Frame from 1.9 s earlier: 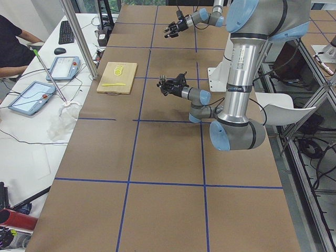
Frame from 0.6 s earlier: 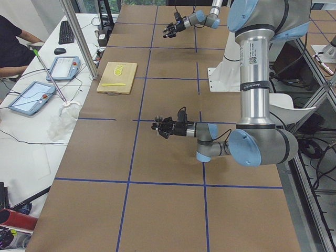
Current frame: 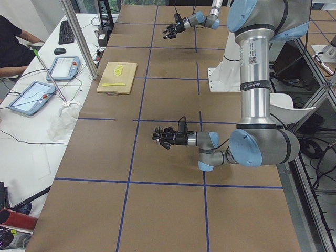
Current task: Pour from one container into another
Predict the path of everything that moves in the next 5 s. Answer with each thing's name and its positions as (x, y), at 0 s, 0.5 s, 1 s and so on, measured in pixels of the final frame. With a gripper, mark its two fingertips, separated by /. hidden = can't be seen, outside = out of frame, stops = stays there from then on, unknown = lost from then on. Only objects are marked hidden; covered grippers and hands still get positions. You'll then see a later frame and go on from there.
steel double-cone jigger: (159, 134) (160, 135) (162, 136) (163, 136) (164, 136) (165, 136) stops
robot's left gripper: (152, 138)/(153, 135) (153, 139)/(154, 137) (156, 140)/(157, 137) (157, 140)/(158, 137) (159, 139)/(159, 137) (159, 137)/(160, 134) (159, 137)/(160, 134) (160, 137)/(160, 134) (160, 140)/(163, 129) (161, 141)/(164, 128) (163, 140)/(166, 128)

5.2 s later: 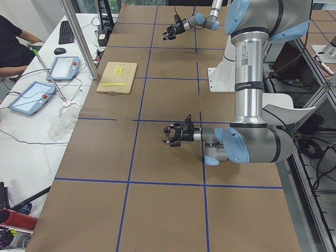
small clear glass: (165, 36) (165, 36) (165, 36) (165, 36) (165, 35) (166, 36) (166, 36) (167, 39) (169, 43) (170, 44) (172, 46)
robot's left gripper: (164, 140)/(168, 128) (170, 142)/(174, 129) (178, 142)/(182, 129) (177, 150)/(181, 137) (175, 157)/(178, 143) (167, 161)/(171, 146) (156, 162)/(160, 147) (138, 157)/(143, 144) (122, 157)/(129, 144) (112, 160)/(121, 147) (114, 161)/(122, 146)
robot's right gripper: (163, 39)/(162, 36) (163, 39)/(162, 36) (163, 39)/(162, 35) (163, 39)/(162, 35) (163, 39)/(162, 35) (163, 39)/(162, 35) (163, 40)/(163, 36) (164, 42)/(163, 38) (166, 47)/(165, 43) (168, 49)/(168, 45) (169, 49)/(169, 46)

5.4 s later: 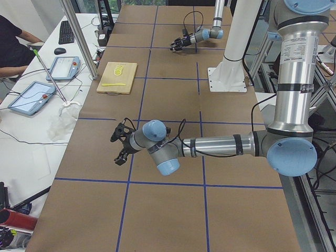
robot's left gripper: (116, 161)/(124, 145) (116, 158)/(124, 143) (115, 158)/(123, 143) (115, 157)/(123, 142) (115, 156)/(123, 140) (116, 156)/(124, 141) (118, 162)/(126, 146) (118, 165)/(125, 149) (122, 165)/(127, 148) (121, 170)/(128, 154) (130, 173)/(135, 156)
robot's right gripper: (170, 50)/(170, 46) (170, 50)/(170, 47) (171, 51)/(170, 46) (172, 51)/(172, 45) (175, 51)/(174, 45) (180, 50)/(178, 44) (183, 45)/(181, 39) (182, 41)/(180, 36) (174, 35)/(172, 29) (163, 23)/(161, 18) (161, 10)/(158, 4)

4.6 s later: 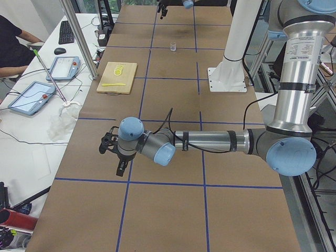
robot's left gripper: (121, 172)/(128, 155) (133, 173)/(138, 156) (150, 185)/(157, 168) (143, 185)/(150, 167) (144, 188)/(149, 168) (148, 190)/(152, 171) (142, 189)/(148, 170) stops
robot's right gripper: (162, 21)/(159, 15) (162, 9)/(159, 3) (164, 5)/(162, 2) (167, 8)/(165, 4) stops

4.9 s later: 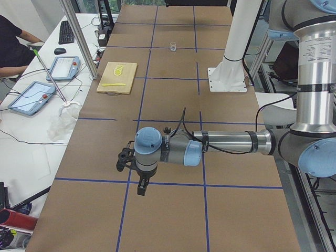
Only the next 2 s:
robot's left gripper: (143, 191)/(149, 172) (144, 190)/(150, 171) (151, 186)/(155, 167) (158, 190)/(161, 171) (158, 190)/(162, 171)

